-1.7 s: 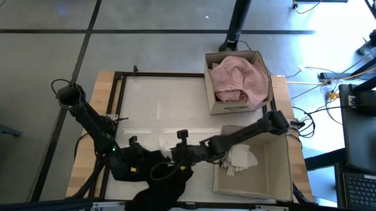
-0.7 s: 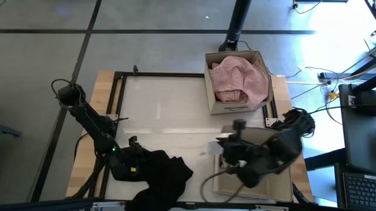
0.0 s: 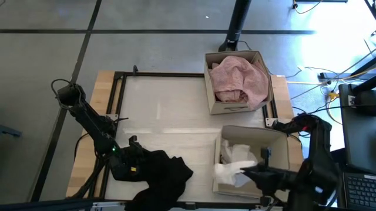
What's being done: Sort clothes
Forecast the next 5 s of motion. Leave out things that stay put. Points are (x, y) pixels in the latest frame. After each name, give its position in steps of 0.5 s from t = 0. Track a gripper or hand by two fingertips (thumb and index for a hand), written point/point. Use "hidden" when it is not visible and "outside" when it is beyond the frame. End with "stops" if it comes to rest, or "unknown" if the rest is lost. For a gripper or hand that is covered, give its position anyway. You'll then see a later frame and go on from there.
human hand: outside outside outside outside outside outside (302, 46)/(303, 51) (263, 31)/(264, 36) (225, 25)/(228, 31) (193, 25)/(196, 30) (176, 26)/(180, 31)
robot's left gripper: (150, 152)/(150, 158) (150, 151)/(151, 157) (150, 151)/(151, 157) (150, 151)/(151, 157) (150, 151)/(151, 157) (150, 152)/(151, 157) (150, 151)/(151, 157) (150, 151)/(151, 157) (150, 152)/(151, 157) (152, 156)/(153, 162) (159, 160)/(159, 166)
robot's right gripper: (240, 169)/(240, 168) (247, 161)/(247, 159) (253, 160)/(254, 157) (249, 161)/(250, 155) (239, 164)/(241, 151) (190, 159)/(188, 145) (176, 196)/(169, 184) (179, 171)/(175, 160) (178, 167)/(175, 157) (176, 165)/(173, 157) (173, 164)/(170, 154)

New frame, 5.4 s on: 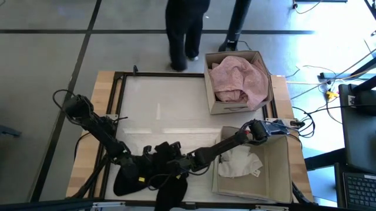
black garment: (153, 175) (154, 175) (164, 160) (192, 130) (222, 109) (240, 108) (232, 128) (229, 140) (226, 142) stops
robot's left gripper: (160, 166)/(159, 171) (154, 163)/(153, 169) (149, 160)/(149, 166) (150, 160)/(149, 165) (150, 158)/(150, 164) (151, 157)/(150, 163) (151, 156)/(151, 162) stops
robot's right gripper: (170, 158)/(170, 157) (173, 151)/(173, 151) (183, 131)/(183, 131) (209, 107)/(209, 106) (253, 78)/(254, 76) (279, 74)/(280, 73) (255, 116)/(256, 115) (251, 139)/(252, 138) (238, 156)/(238, 155) (244, 150)/(244, 147) (244, 163)/(246, 152)

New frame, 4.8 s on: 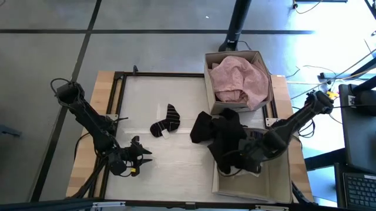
black garment: (226, 142) (226, 144) (226, 144) (226, 144) (226, 144) (228, 138) (241, 159) (244, 163) (251, 165) stops
robot's right gripper: (248, 159)/(249, 151) (226, 139)/(228, 126) (213, 132)/(214, 121) (215, 135)/(216, 127) (213, 128)/(213, 126) (226, 129)/(226, 128) (243, 154)/(243, 153) (253, 158)/(253, 157) (254, 152)/(254, 151) (253, 162)/(255, 155) (228, 145)/(230, 133)

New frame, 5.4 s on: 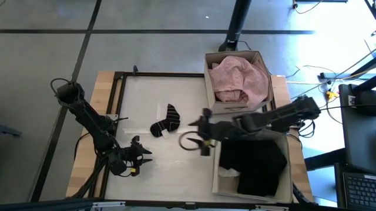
black striped sock: (172, 118) (172, 118) (172, 118) (172, 118) (191, 131) (210, 145) (225, 156) (233, 161) hidden hidden (238, 166)
black striped sock: (163, 127) (163, 127) (163, 127) (163, 127) (164, 132) (165, 138) (166, 142) stops
robot's right gripper: (188, 138)/(189, 125) (170, 132)/(171, 122) (173, 133)/(173, 125) (172, 127)/(172, 127) (171, 131)/(171, 130) (198, 139)/(198, 139) (233, 155)/(233, 154) (244, 167)/(244, 167) (248, 164)/(249, 158) (215, 151)/(215, 140) (174, 150)/(172, 140)

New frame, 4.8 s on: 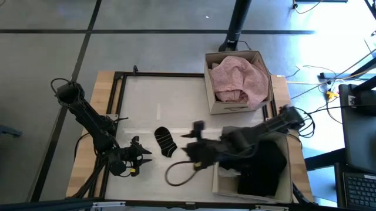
black striped sock: (238, 166) (238, 166) (238, 166) (238, 166) (238, 166) hidden hidden hidden (238, 167) (237, 167) (232, 177)
black striped sock: (166, 142) (166, 142) (172, 144) (178, 146) (193, 148) (221, 149) (227, 151) (233, 152) (238, 153) (241, 152) (241, 152)
robot's left gripper: (152, 154)/(152, 160) (152, 154)/(152, 159) (152, 154)/(152, 159) (152, 154)/(153, 159) (152, 154)/(153, 159) (152, 153)/(153, 159) (152, 153)/(153, 159) (154, 151)/(154, 157) (168, 144)/(167, 148) (175, 135)/(175, 135) (163, 123)/(163, 123)
robot's right gripper: (183, 147)/(183, 135) (173, 152)/(170, 143) (172, 154)/(171, 151) (171, 149)/(171, 149) (196, 137)/(196, 136) (225, 142)/(225, 142) (244, 151)/(244, 150) (245, 158)/(245, 149) (232, 125)/(231, 117) (235, 113)/(235, 112) (247, 113)/(247, 113)

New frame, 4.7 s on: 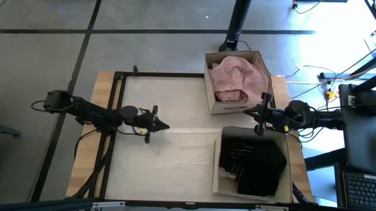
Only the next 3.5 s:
black striped sock: (237, 167) (229, 183) stops
robot's left gripper: (170, 128)/(170, 128) (160, 122)/(160, 122) (153, 118)/(153, 118) (148, 118)/(148, 118) stops

